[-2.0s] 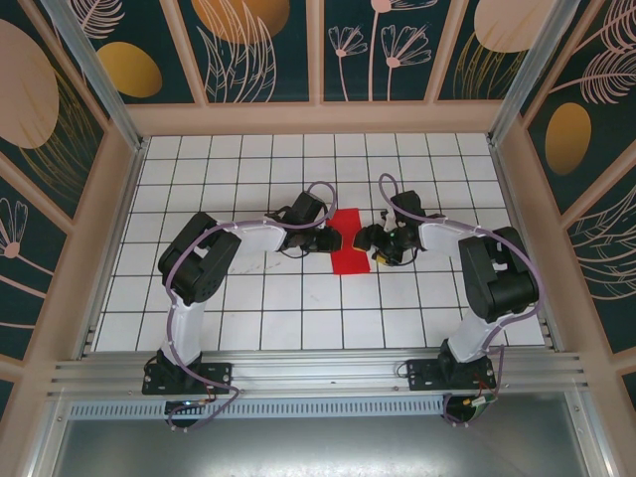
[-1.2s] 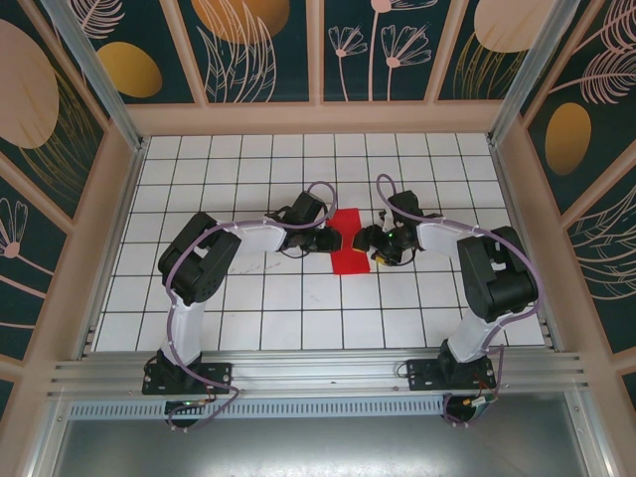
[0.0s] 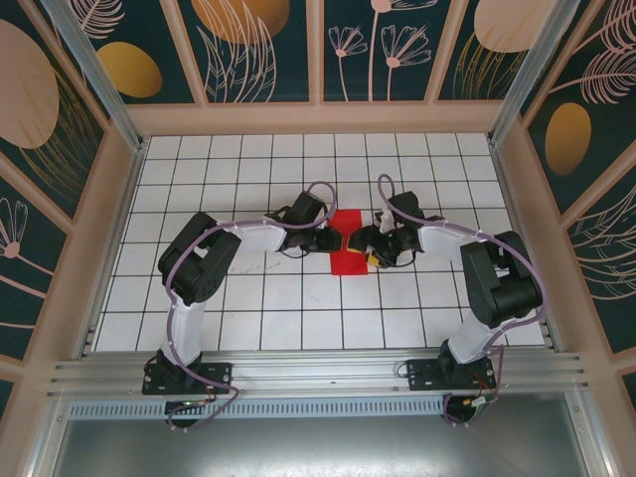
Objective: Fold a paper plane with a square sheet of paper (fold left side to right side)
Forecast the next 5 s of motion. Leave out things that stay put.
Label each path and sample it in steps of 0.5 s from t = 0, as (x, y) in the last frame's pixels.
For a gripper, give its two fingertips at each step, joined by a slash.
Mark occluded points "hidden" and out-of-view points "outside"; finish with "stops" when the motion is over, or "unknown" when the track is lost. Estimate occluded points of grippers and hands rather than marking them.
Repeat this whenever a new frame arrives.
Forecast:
robot's left gripper: (331, 244)/(338, 244) (324, 238)/(337, 238) (308, 232)/(324, 237) (346, 259)/(364, 273) (348, 256)/(369, 272) (351, 258)/(358, 264) (354, 259)/(355, 260) (344, 252)/(345, 252) (337, 252)/(338, 252) (331, 253)/(331, 253) (326, 252)/(327, 252)
robot's right gripper: (349, 248)/(363, 259) (347, 249)/(361, 260) (346, 240)/(358, 252) (341, 226)/(353, 237) (341, 225)/(352, 237) (341, 226)/(353, 238) (347, 217)/(363, 229) (370, 220)/(383, 229) (359, 261)/(359, 261) stops

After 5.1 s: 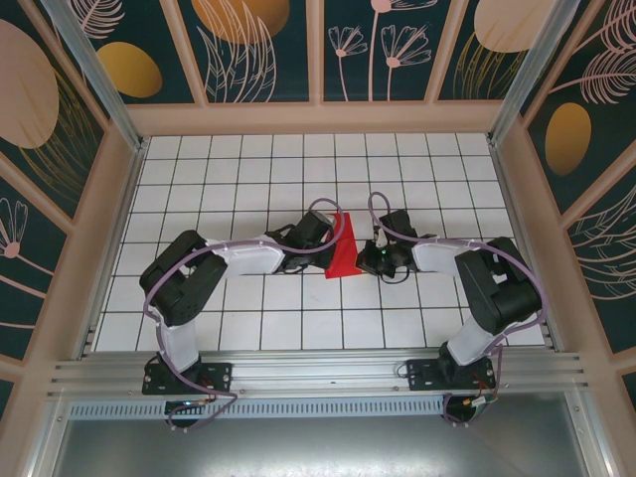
robot's left gripper: (326, 252)/(327, 252) (326, 253)/(327, 253) (325, 250)/(326, 250) (326, 251)/(327, 251) (326, 251)/(327, 251) (327, 251)/(327, 251) (327, 251)/(328, 251) (327, 251)/(328, 251) (321, 237)/(329, 239) (338, 258)/(341, 258) (337, 267)/(339, 267)
robot's right gripper: (358, 266)/(358, 266) (357, 266)/(358, 266) (357, 266)/(358, 266) (357, 266)/(357, 266) (356, 247)/(356, 247) (340, 244)/(340, 244) (340, 247)/(340, 247) stops

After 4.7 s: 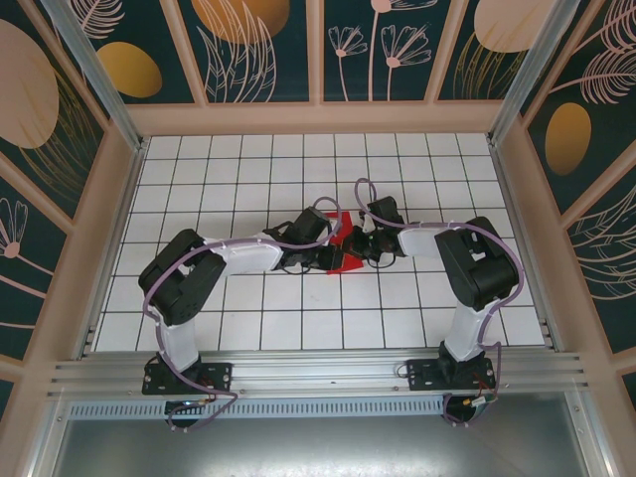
robot's left gripper: (338, 261)/(341, 261) (336, 268)/(338, 268) (335, 270)/(336, 270) (326, 280)/(327, 280) (329, 262)/(330, 262) (330, 272)/(330, 272) stops
robot's right gripper: (343, 250)/(343, 250) (343, 250)/(343, 250) (343, 250)/(343, 250) (342, 250)/(342, 250) (342, 250)/(342, 250) (342, 250)/(342, 250) (335, 256)/(335, 256) (335, 261)/(335, 261) (336, 258)/(336, 258) (341, 252)/(341, 252) (348, 242)/(348, 242)

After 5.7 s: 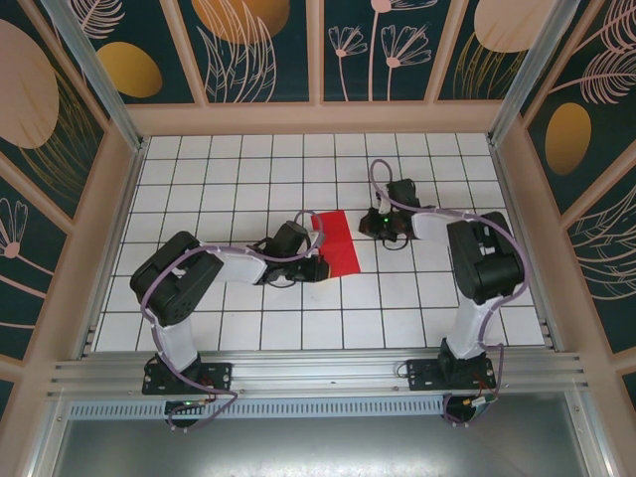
red folded paper: (335, 244) (335, 245) (335, 245) (335, 243) (333, 241) (333, 238) (340, 186) (316, 174) (313, 175) (315, 180) (311, 209)
robot's left gripper: (328, 273)/(328, 273) (312, 240)/(320, 239) (315, 249)/(325, 248) (317, 245)/(318, 245) (315, 241)/(316, 241) (297, 232)/(312, 232) (279, 201)/(294, 199) (299, 196)/(303, 201) (305, 196)/(306, 198) (310, 199)/(310, 199) (309, 229)/(310, 229)
robot's right gripper: (360, 229)/(361, 229) (370, 227)/(387, 235) (366, 224)/(383, 235) (357, 232)/(373, 242) (333, 235)/(345, 242) (333, 235)/(333, 235) (348, 187)/(348, 187) (325, 177)/(325, 177) (322, 178)/(322, 178) (354, 169)/(368, 170) (418, 186)/(452, 199)

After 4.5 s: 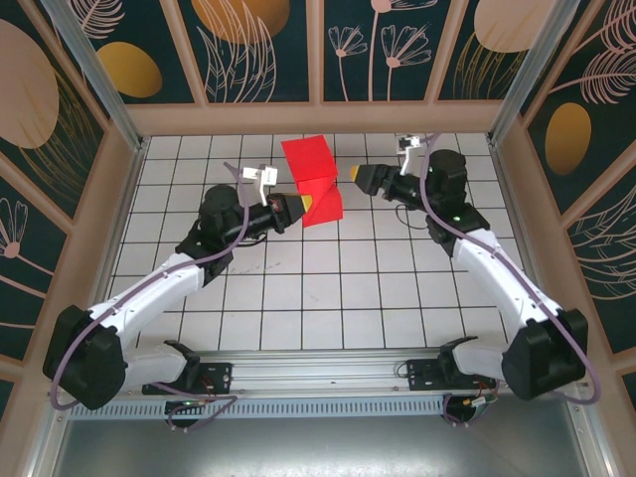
red folded paper: (315, 180) (311, 209) (294, 236) (306, 240) (311, 236) stops
robot's left gripper: (309, 199)/(310, 199) (310, 228)/(311, 229) (288, 250)/(289, 250) (308, 250)/(309, 251) (315, 242)/(333, 248) (293, 222)/(316, 221) (277, 233)/(294, 227) (281, 239)/(298, 233) (286, 247)/(300, 241) (289, 247)/(303, 241) (296, 248)/(309, 242)
robot's right gripper: (352, 170)/(366, 170) (417, 186)/(452, 198) (420, 194)/(455, 207) (417, 200)/(451, 212) (409, 206)/(443, 217) (370, 213)/(393, 220) (316, 207)/(335, 213) (312, 209)/(328, 213) stops

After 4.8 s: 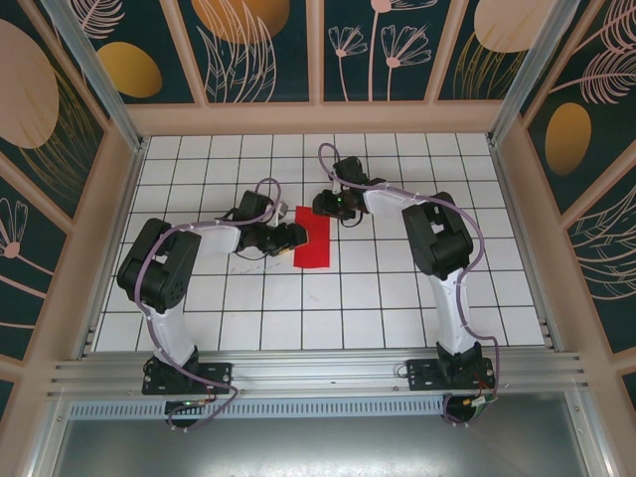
robot's left gripper: (294, 247)/(307, 241) (298, 245)/(308, 239) (297, 240)/(308, 234) (295, 243)/(307, 236) (296, 249)/(309, 242) (302, 249)/(310, 245) (304, 247)/(305, 247) (306, 249)/(307, 249) (307, 249)/(307, 249) (307, 250)/(307, 249) (301, 254)/(305, 250)
robot's right gripper: (316, 211)/(328, 213) (316, 211)/(328, 213) (313, 210)/(329, 212) (315, 210)/(333, 212) (315, 211)/(333, 213) (315, 210)/(333, 212) (322, 205)/(346, 203) (320, 269)/(340, 246) (307, 283)/(321, 258) (307, 268)/(313, 257) (313, 261)/(313, 261)

